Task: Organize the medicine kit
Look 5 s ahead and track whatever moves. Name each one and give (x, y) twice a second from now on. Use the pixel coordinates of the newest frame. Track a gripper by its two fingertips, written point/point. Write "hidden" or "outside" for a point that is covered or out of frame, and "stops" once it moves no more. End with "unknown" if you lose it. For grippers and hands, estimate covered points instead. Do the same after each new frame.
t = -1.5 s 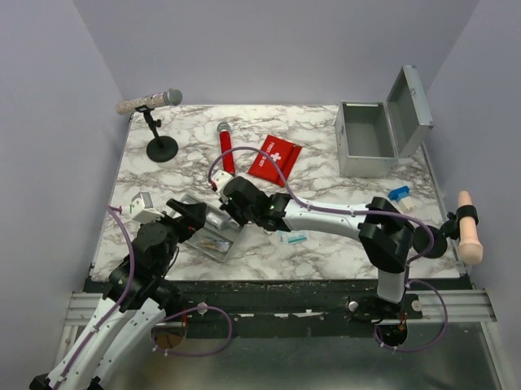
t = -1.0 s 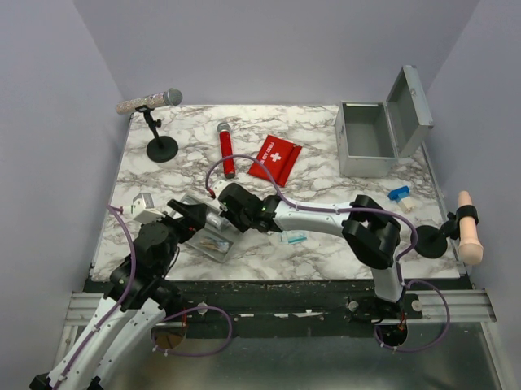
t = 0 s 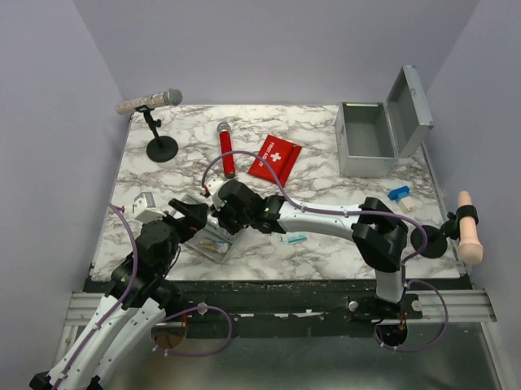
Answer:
red first aid pouch: (275, 160) (275, 160) (275, 160) (275, 160) (276, 160) (276, 160) (283, 163) (287, 170) (287, 184) stops
robot's left gripper: (187, 217)/(205, 205) (188, 216)/(206, 204) (188, 216)/(206, 204) (187, 217)/(205, 205) (189, 216)/(208, 204) (190, 216)/(209, 204) (202, 210)/(222, 200) (249, 188)/(270, 185) (274, 190)/(295, 189) (275, 192)/(292, 191) (284, 191)/(284, 191)
robot's right gripper: (220, 225)/(220, 225) (227, 233)/(227, 233) (229, 230)/(231, 228) (276, 158)/(286, 157) (281, 169)/(293, 171) (286, 170)/(294, 171) (303, 176)/(303, 176) (301, 180)/(301, 180) (300, 188)/(300, 188) (299, 191)/(299, 191) (292, 193)/(304, 190)

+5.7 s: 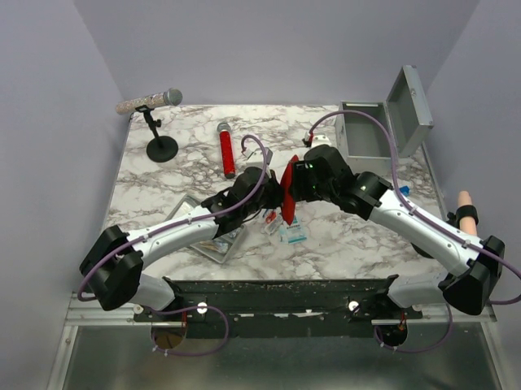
red first aid pouch: (289, 189) (298, 189) (315, 192) (325, 198) (330, 208) (332, 212) (333, 214) (326, 206) (312, 192) (307, 186) (307, 185)
blue tweezers: (271, 205) (271, 205) (271, 205) (271, 205) (271, 205) hidden (271, 205) (265, 181) (288, 180) (303, 183) (306, 185)
orange-handled scissors: (272, 213) (272, 213) (272, 213) (272, 213) (272, 213) (271, 213) (263, 213) (255, 213) stops
robot's left gripper: (287, 192)/(287, 192) (287, 193)/(287, 193) (281, 183)/(295, 182) (266, 194)/(289, 191) (258, 206)/(277, 205) (262, 204)/(277, 207) (267, 205)/(269, 205) (267, 190)/(267, 190) (282, 181)/(282, 181) (306, 185)/(306, 185) (305, 195)/(305, 195)
robot's right gripper: (291, 189)/(306, 186) (306, 186)/(306, 186) (327, 183)/(327, 183) (334, 187)/(334, 187) (336, 197)/(336, 197) (339, 203)/(339, 203) (340, 204)/(340, 204) (336, 198)/(336, 198) (319, 181)/(319, 181) stops

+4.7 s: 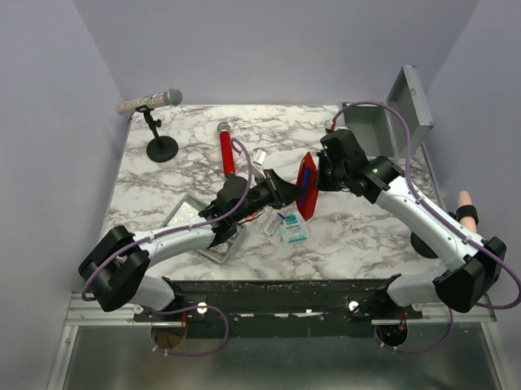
red first aid pouch: (307, 186) (308, 184) (309, 186) (313, 192) (318, 199) (320, 204) stops
blue tweezers: (304, 185) (307, 185) hidden hidden hidden (321, 208) stops
robot's left gripper: (305, 189)/(306, 189) (307, 187)/(308, 187) (290, 183)/(302, 183) (246, 198)/(259, 196) (246, 208)/(257, 209) (247, 213)/(257, 215) (257, 216)/(264, 217) (260, 217)/(267, 219) (259, 211)/(272, 213) (258, 212)/(265, 213) (256, 218)/(262, 219)
robot's right gripper: (315, 182)/(315, 182) (316, 181)/(316, 181) (318, 183)/(318, 183) (326, 194)/(326, 194) (327, 199)/(327, 199) stops

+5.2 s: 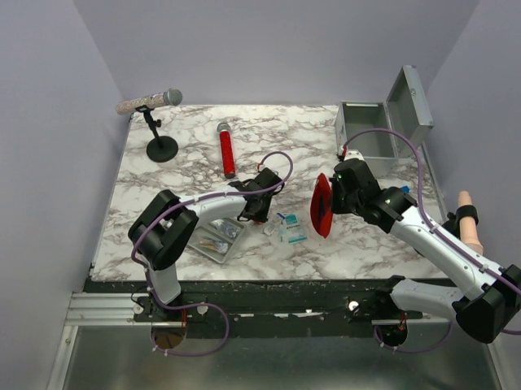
red first aid pouch: (322, 206) (322, 205) (317, 199) (309, 192) (306, 192) (308, 192) (316, 192) (329, 202) (333, 204) stops
blue tweezers: (322, 210) (322, 209) (316, 203) (307, 197) hidden hidden hidden hidden hidden hidden hidden
orange-handled scissors: (260, 215) (261, 207) (275, 186) (296, 176) (305, 183) hidden hidden hidden hidden hidden hidden
robot's left gripper: (257, 218)/(262, 219) (258, 218)/(258, 218) (274, 194)/(274, 194) (303, 179)/(303, 179) (306, 191)/(306, 191) (295, 198)/(304, 200) (271, 192)/(286, 194) (254, 219)/(278, 224) (262, 219)/(279, 225) (265, 223)/(276, 227) (269, 218)/(274, 219)
robot's right gripper: (330, 201)/(330, 201) (330, 201)/(330, 201) (328, 195)/(328, 195) (315, 187)/(315, 187) (315, 188)/(315, 188) (315, 187)/(315, 187) (327, 187)/(327, 187) (338, 198)/(338, 198) (343, 200)/(343, 200) stops

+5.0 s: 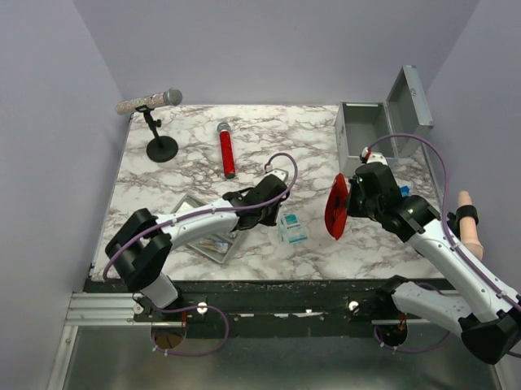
red first aid pouch: (336, 206) (324, 201) (315, 193) (315, 190) (321, 192) (330, 201) (339, 210) (341, 210) (341, 210) (337, 208) (326, 202)
small white and blue sachet: hidden (289, 191) (305, 185) (313, 192) (319, 200) (327, 211) (336, 221) (339, 220) (339, 220) (334, 218) (323, 214)
teal and white packet: (293, 229) (293, 229) (293, 229) (293, 229) (293, 229) (293, 229) (293, 229) (291, 229) (287, 230) (289, 219) (301, 199)
robot's left gripper: (270, 216)/(274, 217) (289, 191)/(293, 192) (305, 188)/(307, 188) (309, 198)/(317, 198) (295, 183)/(312, 186) (269, 217)/(291, 218) (273, 222)/(296, 224) (277, 223)/(288, 225) (283, 224)/(283, 224) (281, 218)/(281, 218) (294, 191)/(294, 191)
robot's right gripper: (346, 203)/(346, 203) (333, 198)/(333, 198) (323, 190)/(323, 190) (323, 187)/(323, 187) (329, 187)/(329, 187) (341, 200)/(341, 200) (348, 206)/(348, 206) (351, 206)/(351, 206) (351, 207)/(351, 207) (348, 205)/(348, 205) (334, 198)/(334, 198)

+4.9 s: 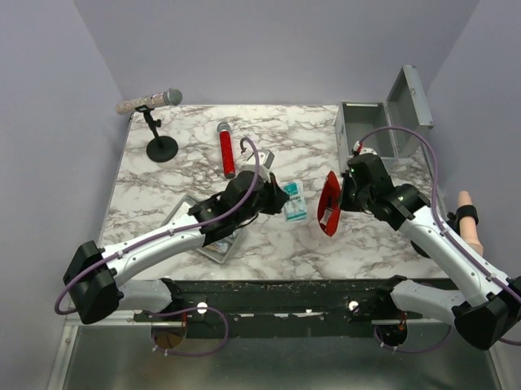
red first aid pouch: (330, 203) (319, 200) (313, 200) (311, 201) (313, 202) (317, 200) (326, 198) (327, 197) (324, 204) (320, 206) (319, 206)
small white and blue sachet: (326, 214) (314, 213) (309, 213) (307, 214) (308, 210) (312, 208) (321, 209) (324, 209) (320, 216) (316, 219) (316, 219)
teal and white packet: (294, 201) (315, 196) (318, 199) (316, 200) (311, 199) (315, 200) (325, 200) (326, 200) (323, 206) hidden hidden
robot's left gripper: (289, 196)/(289, 196) (314, 189)/(314, 189) (317, 194)/(317, 194) (312, 195)/(312, 195) (305, 187)/(311, 189) (292, 188)/(307, 192) (288, 183)/(303, 187) (235, 179)/(253, 175) (225, 189)/(244, 184) (224, 196)/(239, 194) (234, 199)/(234, 199)
robot's right gripper: (339, 200)/(339, 200) (326, 197)/(326, 197) (319, 197)/(319, 197) (319, 196)/(319, 196) (320, 196)/(320, 196) (323, 195)/(323, 195) (326, 193)/(326, 193) (336, 192)/(336, 192) (332, 200)/(332, 200) (326, 202)/(326, 202) (326, 203)/(326, 203)

